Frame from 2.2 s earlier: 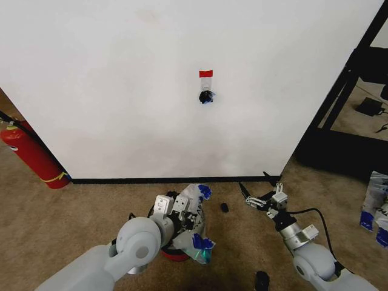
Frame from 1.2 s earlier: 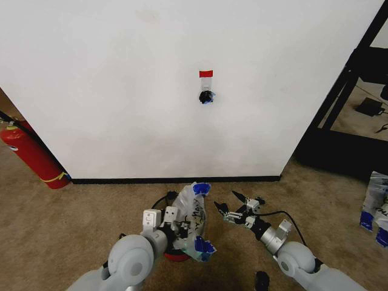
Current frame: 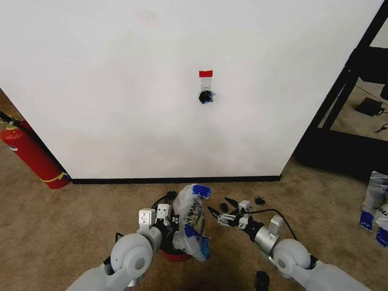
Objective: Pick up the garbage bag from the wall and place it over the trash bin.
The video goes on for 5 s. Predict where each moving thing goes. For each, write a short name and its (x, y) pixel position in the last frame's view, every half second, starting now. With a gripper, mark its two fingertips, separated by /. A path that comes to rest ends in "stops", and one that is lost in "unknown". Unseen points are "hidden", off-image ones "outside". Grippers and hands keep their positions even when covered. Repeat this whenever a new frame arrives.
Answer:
translucent plastic bag with blue handles: (191, 222) (191, 222) (192, 222) (194, 221) (196, 221) (196, 222) (197, 217) (197, 205) (196, 197) (195, 192) (196, 190)
red and black trash bin: (176, 231) (176, 231) (176, 231) (178, 231) (180, 231) (184, 233) (190, 227) (196, 215) (197, 209) (196, 201) (198, 198)
robot's left gripper: (178, 216)/(178, 216) (180, 221)/(181, 221) (182, 222)/(182, 222) (182, 222)/(183, 222) (178, 220)/(178, 220) (178, 220)/(179, 220) (181, 218)/(181, 218) (168, 204)/(168, 204) (158, 204)/(158, 204) (158, 208)/(158, 209) (159, 199)/(165, 201)
robot's right gripper: (225, 198)/(210, 206) (219, 203)/(204, 209) (215, 208)/(199, 216) (221, 214)/(204, 221) (217, 215)/(206, 219) (211, 218)/(209, 219) (212, 212)/(212, 212) (223, 202)/(223, 202) (227, 192)/(227, 192) (223, 186)/(223, 186) (226, 183)/(226, 182)

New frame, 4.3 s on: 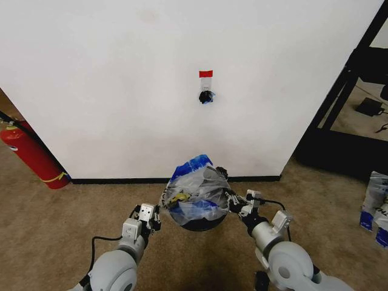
translucent plastic bag with blue handles: (195, 192) (195, 193) (198, 186) (193, 201) (184, 209) (186, 213) (189, 211) (192, 210) (194, 209) stops
red and black trash bin: (196, 201) (196, 201) (201, 193) (196, 210) (193, 218) (192, 222) (195, 219) (197, 217) stops
robot's left gripper: (158, 206)/(158, 206) (161, 201)/(162, 202) (146, 183)/(160, 190) (165, 179)/(183, 198) (162, 178)/(174, 190) (165, 180)/(167, 182) (161, 182)/(163, 184) (155, 179)/(168, 191) (156, 178)/(175, 197) (156, 178)/(174, 195) (160, 180)/(172, 191)
robot's right gripper: (225, 187)/(225, 187) (223, 186)/(223, 186) (227, 181)/(227, 181) (218, 191)/(218, 191) (214, 196)/(214, 196) (215, 199)/(215, 199) (217, 196)/(217, 196) (220, 192)/(220, 193) stops

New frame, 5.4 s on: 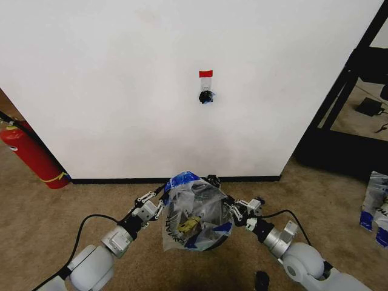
translucent plastic bag with blue handles: (196, 212) (193, 216) (190, 224) (191, 207) (195, 197) (199, 187) (195, 194) (192, 195) (191, 195) (191, 195) (192, 192)
red and black trash bin: (200, 219) (198, 224) (195, 226) (196, 211) (200, 199) (204, 187) (199, 190) stops
robot's left gripper: (165, 184)/(168, 188) (166, 185)/(166, 186) (160, 189)/(160, 189) (159, 190)/(159, 191) (134, 175)/(141, 179) (174, 195)/(194, 216) (180, 204)/(194, 219) (183, 212)/(186, 216) (186, 214)/(186, 215) (184, 212)/(188, 216) (186, 215)/(187, 216)
robot's right gripper: (222, 195)/(221, 195) (218, 199)/(218, 199) (218, 201)/(218, 201) (222, 188)/(222, 188) (230, 177)/(230, 177) (231, 176)/(231, 176) (220, 186)/(219, 187) (218, 185)/(218, 186) stops

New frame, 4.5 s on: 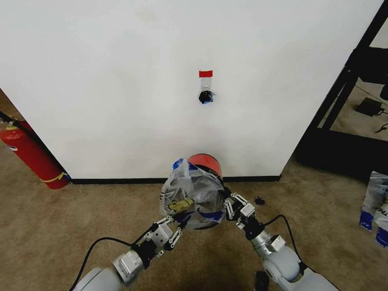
translucent plastic bag with blue handles: (191, 195) (192, 192) (193, 189) (199, 188) (199, 178) (200, 186) (196, 189) (193, 190) stops
red and black trash bin: (197, 191) (198, 189) (199, 188) (202, 187) (203, 181) (202, 184) (199, 184) (196, 184) (195, 183) stops
robot's left gripper: (184, 212)/(188, 216) (186, 215)/(187, 216) (187, 213)/(187, 213) (195, 224)/(195, 224) (191, 227)/(191, 227) (192, 207)/(196, 215) (183, 203)/(195, 224) (184, 205)/(198, 227) (190, 213)/(195, 222) (196, 221)/(196, 222) (194, 223)/(194, 224)
robot's right gripper: (219, 185)/(219, 185) (218, 183)/(218, 184) (222, 180)/(222, 180) (228, 174)/(228, 174) (231, 170)/(231, 170) (227, 174)/(227, 174) (221, 176)/(221, 176) (219, 177)/(219, 177) (218, 179)/(217, 179) (221, 176)/(221, 176) (222, 172)/(222, 172)

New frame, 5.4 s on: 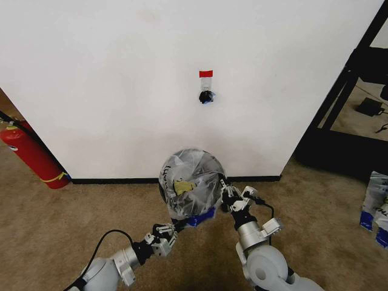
translucent plastic bag with blue handles: (191, 186) (190, 184) (191, 181) (197, 186) (202, 195) (201, 192) (201, 189) (190, 191) (179, 198) (168, 212) (158, 227)
red and black trash bin: (193, 181) (192, 182) (193, 180) (199, 183) (203, 193) (202, 190) (202, 187) (196, 187) (188, 190) (176, 198) (164, 209)
robot's left gripper: (187, 219)/(187, 219) (177, 210)/(177, 210) (171, 212)/(173, 214) (154, 203)/(162, 216) (129, 173)/(150, 186) (146, 168)/(165, 173) (174, 174)/(192, 189) (183, 189)/(189, 194) (178, 202)/(178, 202) (171, 205)/(171, 205) (159, 200)/(159, 200)
robot's right gripper: (222, 173)/(222, 173) (222, 175)/(222, 175) (223, 175)/(222, 175) (232, 171)/(231, 171) (231, 182)/(231, 182) (248, 186)/(248, 186) (229, 175)/(229, 175) (219, 181)/(218, 181) (204, 188)/(204, 189) (190, 205)/(189, 206) (184, 217)/(184, 218)

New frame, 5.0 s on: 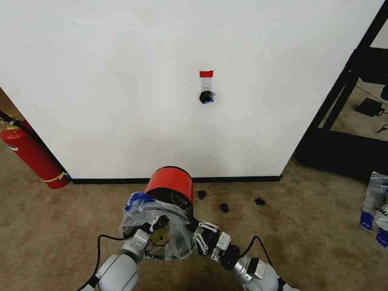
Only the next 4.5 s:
translucent plastic bag with blue handles: (158, 227) (159, 230) (164, 219) (164, 223) (163, 225) (161, 227) (160, 229) (163, 225) (164, 224) (159, 233)
red and black trash bin: (164, 209) (163, 214) (169, 207) (168, 209) (167, 210) (167, 211) (166, 211) (170, 209) (172, 209) (166, 216)
robot's left gripper: (159, 200)/(159, 200) (158, 203)/(158, 203) (181, 206)/(181, 206) (170, 206)/(171, 206) (189, 212)/(189, 212) (174, 207)/(175, 208) (162, 202)/(162, 202) (160, 203)/(160, 203) (172, 203)/(172, 203) (176, 205)/(177, 205)
robot's right gripper: (184, 217)/(184, 218) (185, 217)/(185, 218) (191, 207)/(191, 207) (189, 210)/(189, 211) (190, 207)/(189, 208) (186, 215)/(186, 215) (187, 216)/(187, 216) (188, 214)/(188, 215) (187, 212)/(187, 213) (180, 220)/(180, 221)

